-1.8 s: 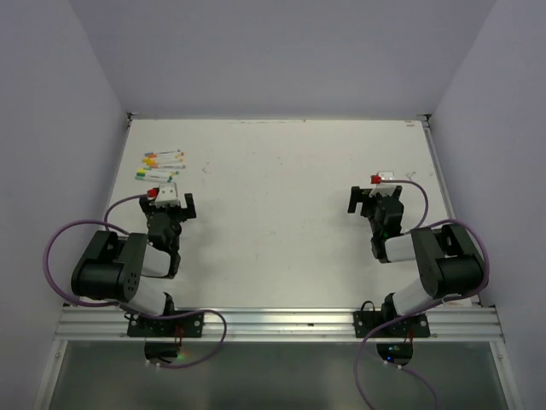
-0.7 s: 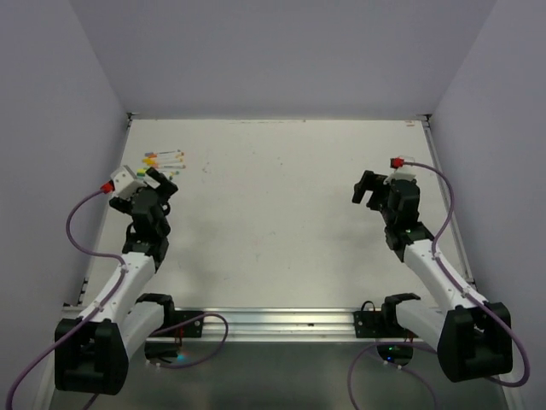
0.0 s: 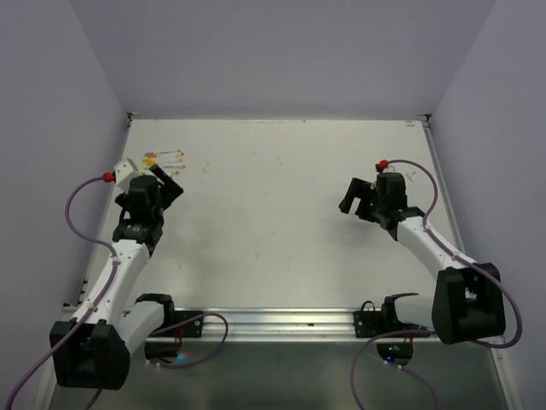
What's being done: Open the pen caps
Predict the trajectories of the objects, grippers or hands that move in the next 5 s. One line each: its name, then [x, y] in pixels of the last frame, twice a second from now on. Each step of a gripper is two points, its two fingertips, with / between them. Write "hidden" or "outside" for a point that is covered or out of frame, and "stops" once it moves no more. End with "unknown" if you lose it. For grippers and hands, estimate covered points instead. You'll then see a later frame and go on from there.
white pen with light green end: hidden [154, 179] [154, 179] [154, 179] [154, 179] [151, 181] [148, 194] [168, 189] [216, 187] [244, 219] [254, 231]
light green pen cap: hidden hidden hidden hidden hidden hidden hidden hidden [215, 169] [247, 201] hidden
robot's left gripper: [149, 201]/[172, 182] [142, 187]/[163, 167] [138, 195]/[153, 178] [143, 193]/[155, 179] [146, 191]/[157, 178] [145, 195]/[156, 182] [147, 197]/[147, 197] [155, 202]/[155, 202] [231, 207]/[231, 207] [251, 232]/[251, 232] [253, 236]/[253, 236]
robot's right gripper: [340, 205]/[366, 213] [338, 205]/[364, 212] [327, 204]/[353, 207] [328, 202]/[355, 204] [328, 202]/[355, 204] [327, 201]/[354, 203] [328, 200]/[355, 203] [321, 205]/[347, 208] [292, 206]/[310, 207] [259, 218]/[272, 218] [256, 216]/[265, 216]

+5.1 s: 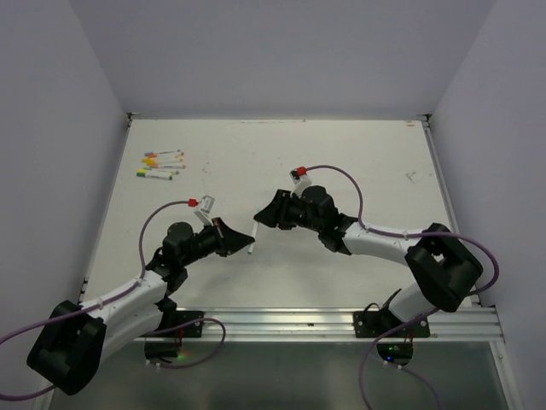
white pen with light green end: [254, 232] [255, 236] [254, 235] [254, 234] [254, 234] [254, 237] [255, 224] [259, 219] [248, 231] [251, 230] [256, 228]
robot's left gripper: [253, 238]/[253, 238] [253, 242]/[253, 242] [250, 243]/[257, 243] [256, 245]/[257, 245] [259, 249]/[259, 249] [257, 247]/[257, 247] [255, 235]/[256, 235] [260, 229]/[261, 229] [250, 242]/[251, 242] [244, 240]/[245, 240] [243, 239]/[249, 236]
robot's right gripper: [255, 216]/[263, 217] [252, 216]/[257, 216] [250, 216]/[252, 216] [248, 214]/[249, 214] [255, 215]/[256, 216] [307, 174]/[309, 175] [314, 196]/[316, 197] [316, 226]/[318, 227] [295, 233]/[298, 234] [291, 228]/[297, 228] [285, 228]/[299, 228]

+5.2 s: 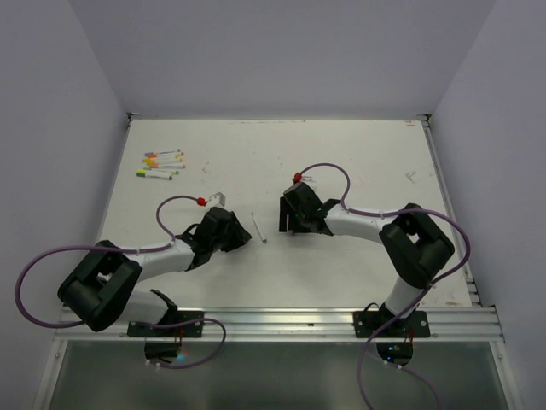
white pen with light green end: [258, 227] [275, 221] [276, 220] [273, 222] [265, 226] stops
robot's left gripper: [242, 238]/[249, 235] [234, 234]/[243, 231] [234, 234]/[243, 231] [233, 234]/[243, 231] [232, 233]/[243, 230] [237, 229]/[247, 226] [201, 183]/[215, 174] [157, 187]/[167, 173] [150, 185]/[159, 172] [148, 188]/[156, 175] [145, 189]/[153, 178]
robot's right gripper: [281, 226]/[302, 227] [282, 223]/[310, 220] [283, 217]/[310, 210] [280, 219]/[306, 211] [269, 237]/[296, 227] [277, 227]/[304, 219] [286, 221]/[315, 212] [290, 230]/[318, 220] stops

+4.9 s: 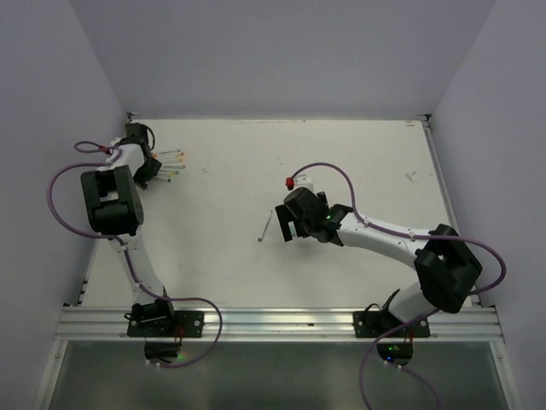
white pen with dark green end: [154, 177] [149, 185] [170, 188] [210, 186] [251, 225] [257, 228] [258, 229] [262, 233] [256, 231] [257, 230] [256, 235]
dark green pen cap: hidden hidden hidden [208, 169] [254, 208] hidden hidden hidden [260, 214] [260, 212] [280, 195]
robot's left gripper: [145, 188]/[154, 176] [146, 189]/[150, 184] [162, 206]/[162, 206] [211, 186]/[211, 186] [253, 227]/[253, 227] [257, 227]/[257, 227] [258, 228]/[258, 228] [256, 226]/[262, 228] [263, 235]/[265, 236] [263, 232]/[264, 232] [262, 237]/[263, 237]
robot's right gripper: [288, 230]/[315, 220] [290, 228]/[318, 219] [292, 229]/[321, 220] [277, 233]/[305, 225] [266, 216]/[286, 215] [256, 211]/[271, 211] [258, 209]/[261, 209] [259, 213]/[261, 213] [257, 210]/[258, 210] [257, 207]/[259, 207] [281, 185]/[283, 186]

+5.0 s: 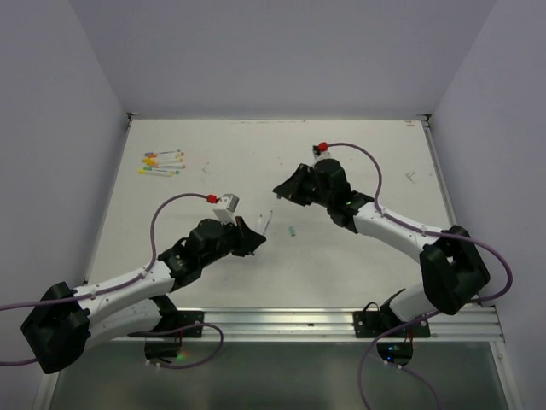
light green pen cap: [292, 231] [292, 231] [292, 231] hidden hidden hidden hidden [308, 227] stops
white pen with dark green end: [257, 235] [248, 232] [246, 220] [249, 218] stops
dark green pen cap: [279, 195] [293, 200] [293, 229] [294, 233] [297, 229] [299, 229] hidden [298, 227] stops
robot's left gripper: [263, 237]/[264, 237] [252, 234]/[253, 234] [246, 221]/[247, 221] [252, 220]/[253, 220] [254, 219]/[257, 219] [250, 221]/[254, 220] [246, 225]/[251, 224] [219, 218]/[242, 214] [171, 195]/[192, 178] [156, 185]/[170, 166] [149, 185]/[161, 166]
robot's right gripper: [276, 190]/[278, 190] [291, 193]/[293, 194] [290, 225]/[292, 225] [287, 230]/[289, 230] [294, 226]/[296, 226] [295, 226]/[301, 225] [292, 227]/[304, 226] [284, 213]/[312, 211] [302, 214]/[331, 211] [301, 217]/[330, 211] [301, 219]/[330, 212]

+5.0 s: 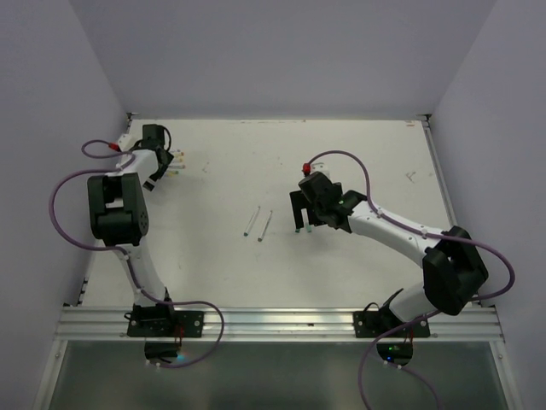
white pen with yellow cap: [156, 173] [156, 173] [156, 173] [154, 174] [153, 177] [152, 179] [152, 179] [152, 179] [150, 181] [148, 190] [200, 188]
robot's left gripper: [149, 186]/[161, 166] [149, 189]/[161, 170] [149, 189]/[160, 170] [149, 191]/[160, 171] [148, 196]/[159, 176] [148, 196]/[160, 177] [148, 196]/[160, 177] [148, 198]/[160, 178] [149, 194]/[156, 183] [153, 198]/[153, 198] [203, 189]/[203, 189]

